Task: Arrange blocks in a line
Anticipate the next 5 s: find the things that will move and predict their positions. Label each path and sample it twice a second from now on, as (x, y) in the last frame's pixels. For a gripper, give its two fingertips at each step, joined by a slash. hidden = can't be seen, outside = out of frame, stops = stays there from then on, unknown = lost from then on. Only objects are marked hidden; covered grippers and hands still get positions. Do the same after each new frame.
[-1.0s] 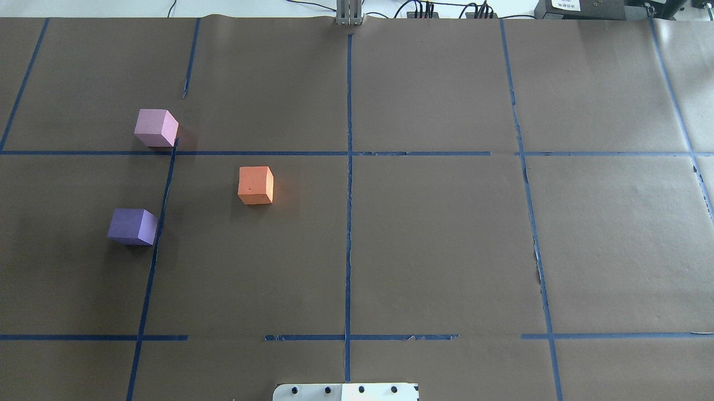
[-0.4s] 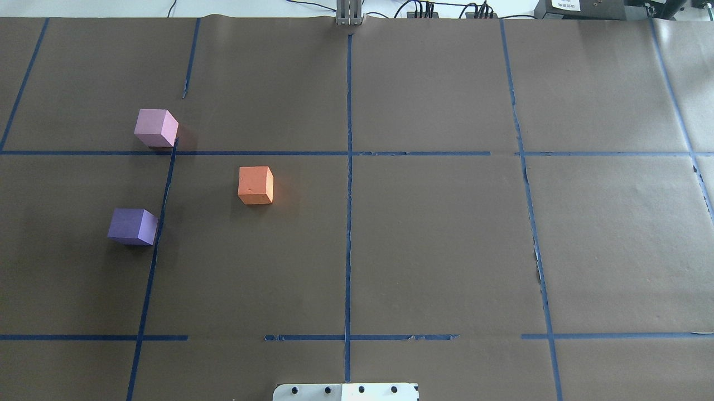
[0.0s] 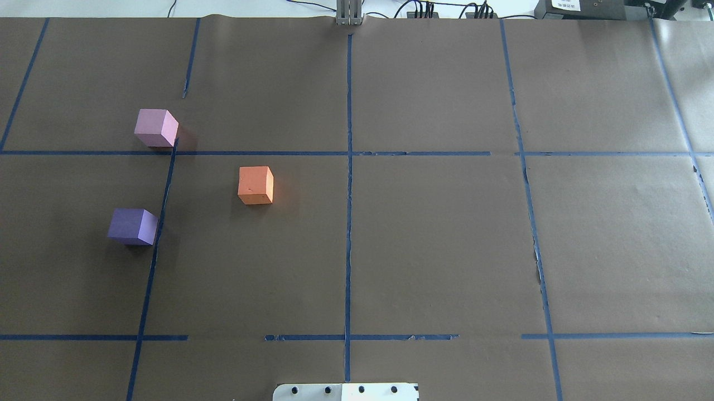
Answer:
orange block: (255, 185) (255, 185) (255, 185) (255, 185) (255, 183) (253, 180) (229, 178) (185, 176) (142, 175) stops
robot's left gripper: outside (5, 102)/(43, 113) (160, 134)/(200, 135) (229, 166)/(270, 162) (237, 185)/(277, 183) (244, 192)/(276, 191) (215, 177)/(239, 177) (143, 173)/(167, 177) (132, 180)/(156, 184) (125, 178)/(161, 183) (85, 137)/(129, 143)

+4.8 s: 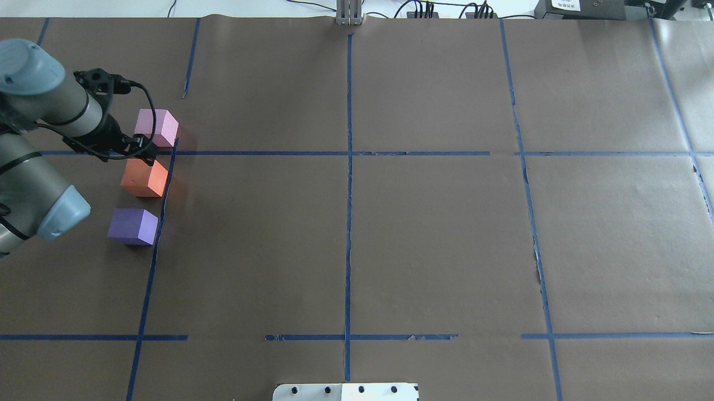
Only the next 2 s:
robot's left gripper: (110, 161)/(152, 166) (12, 102)/(59, 116) outside outside outside

